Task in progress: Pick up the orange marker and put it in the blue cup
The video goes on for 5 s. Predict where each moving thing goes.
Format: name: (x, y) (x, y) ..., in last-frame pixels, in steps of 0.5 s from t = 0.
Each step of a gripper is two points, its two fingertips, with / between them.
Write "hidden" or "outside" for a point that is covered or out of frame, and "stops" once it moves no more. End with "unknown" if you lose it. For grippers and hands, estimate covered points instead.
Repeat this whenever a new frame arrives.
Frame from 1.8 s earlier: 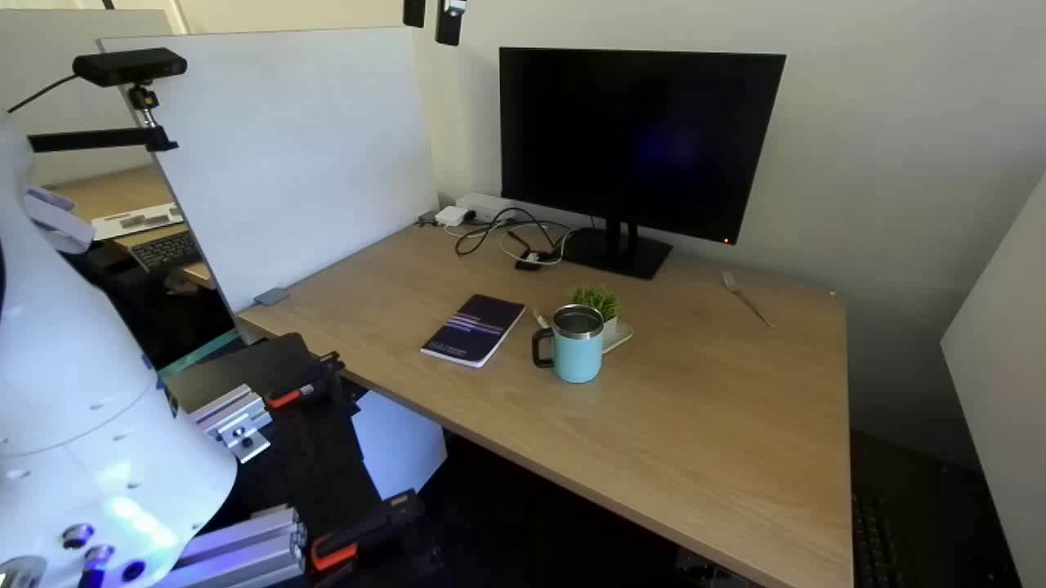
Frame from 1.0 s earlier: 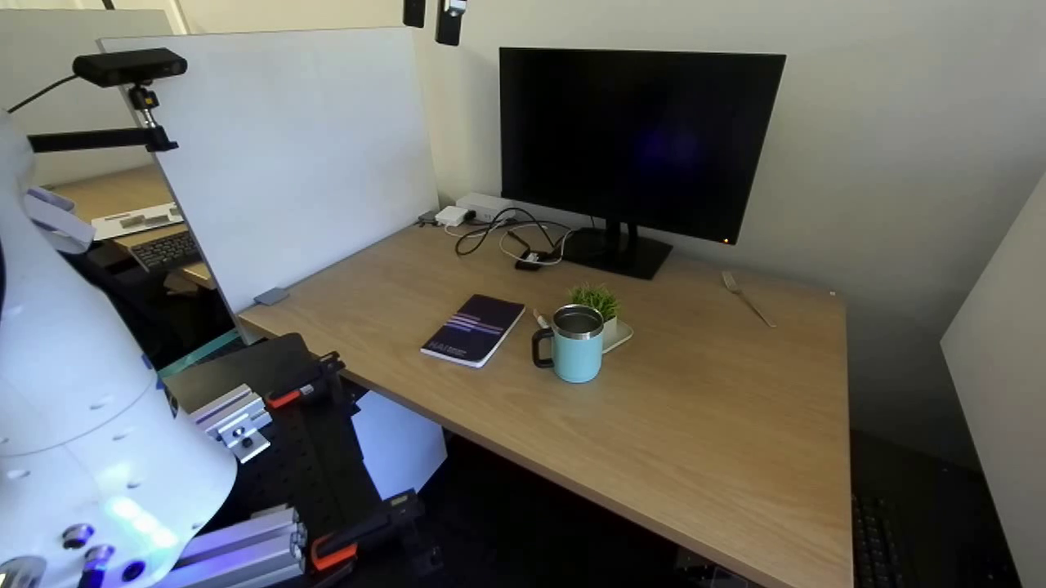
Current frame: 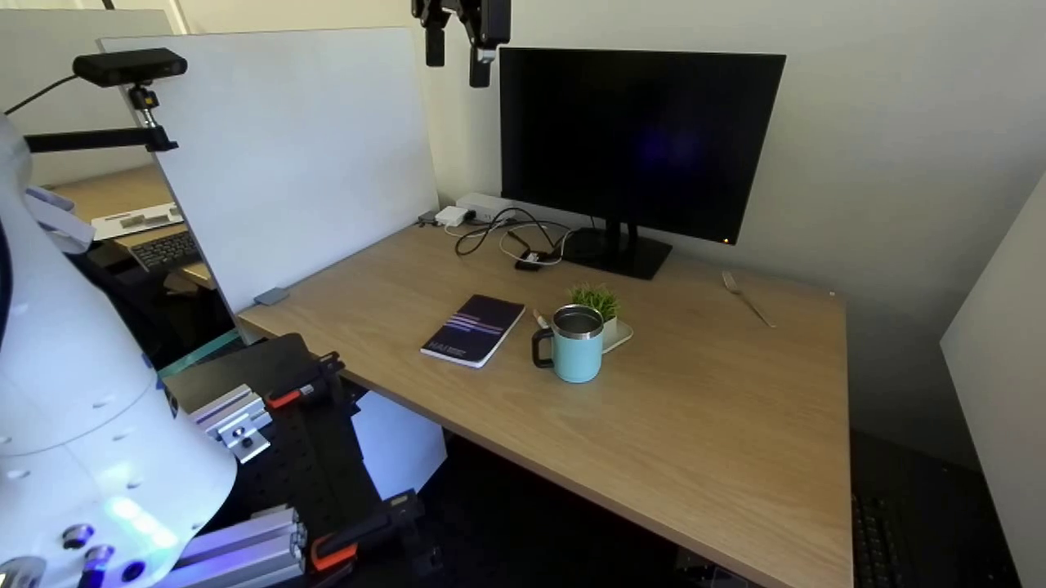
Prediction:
gripper: (481, 83)/(439, 66) (490, 135)/(444, 120) (498, 189)/(449, 178) (521, 216)/(471, 210) (545, 238)/(498, 237) (545, 238)/(498, 238) (534, 243)/(488, 243) (528, 263)/(484, 270) (531, 280)/(490, 291) (546, 292)/(506, 306) (549, 297)/(512, 311)

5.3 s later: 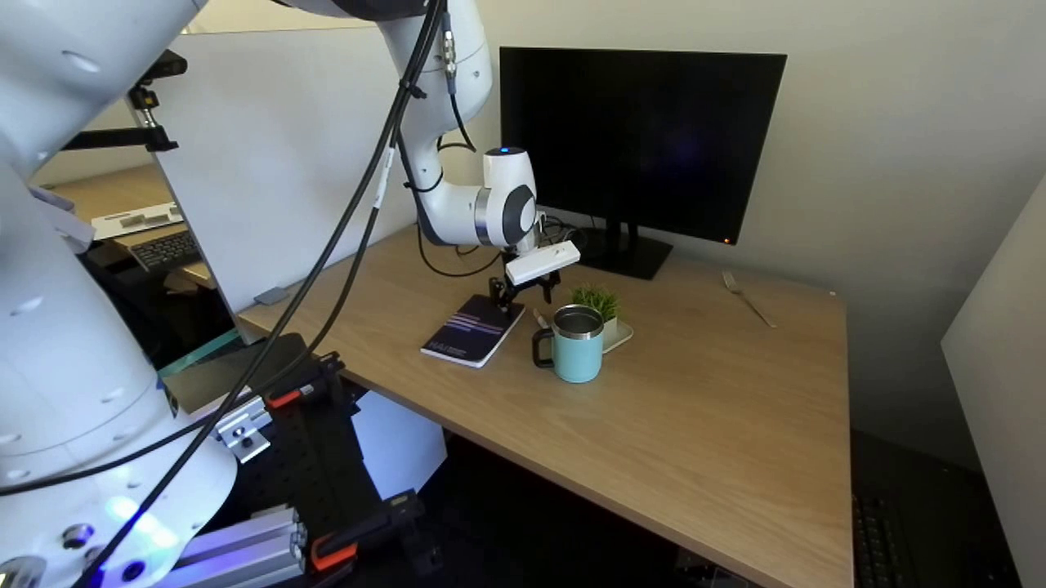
orange marker: (554, 335) (554, 335) (554, 335) (554, 335) (555, 336) (557, 331) (554, 302) (553, 271) (554, 255) (552, 248) (543, 249)
gripper: (546, 301)/(511, 317) (549, 304)/(516, 321) (559, 303)/(526, 321) (550, 312)/(527, 325) (542, 316)/(535, 320) (551, 314)/(542, 317) (553, 289)/(544, 291) (561, 264)/(551, 265) (574, 245)/(564, 246) (582, 241)/(573, 241) (580, 241)/(572, 242)

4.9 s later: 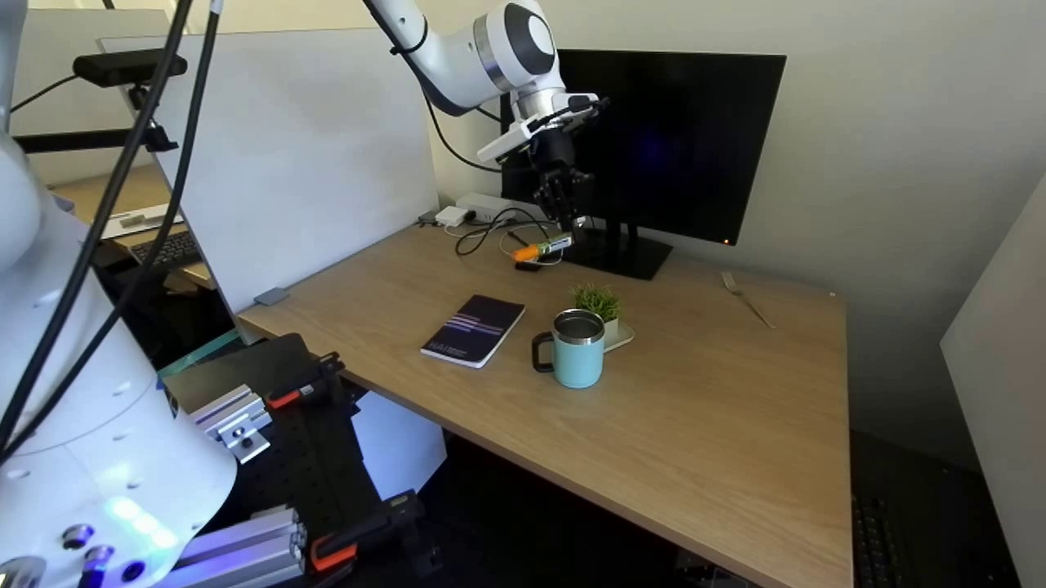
orange marker: (544, 248) (535, 251) (537, 252) (539, 253) (545, 275) (552, 287) (563, 287) (577, 286) (585, 287) (582, 293) (579, 304)
gripper: (581, 240)/(573, 242) (577, 240)/(572, 244) (578, 234)/(575, 238) (578, 232)/(576, 236) (579, 248)/(579, 252) (581, 265)/(580, 268) (590, 251)/(589, 254) (603, 253)/(601, 256) (606, 257)/(605, 259) (601, 263)/(600, 265) (597, 272)/(595, 273)

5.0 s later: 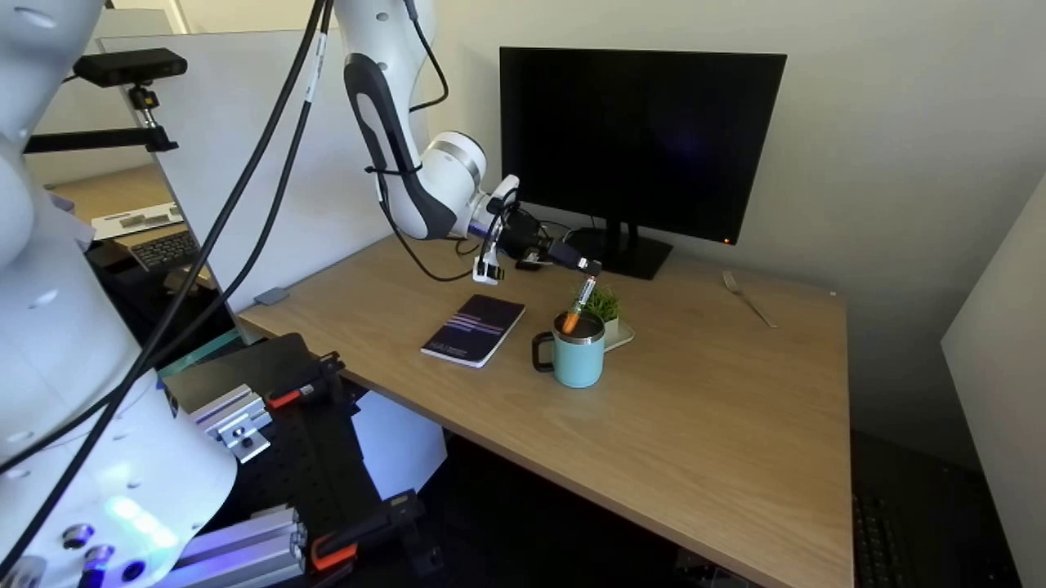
orange marker: (579, 304) (580, 316) (580, 320) (580, 340) stops
gripper: (597, 272)/(595, 273) (596, 287)/(594, 288) (595, 291)/(594, 292) (594, 291)/(590, 293) (601, 285)/(589, 286) (598, 262)/(579, 263) (585, 251)/(564, 254) (574, 259)/(542, 254) (543, 273)/(504, 261) (553, 257)/(510, 242) (550, 240)/(503, 229)

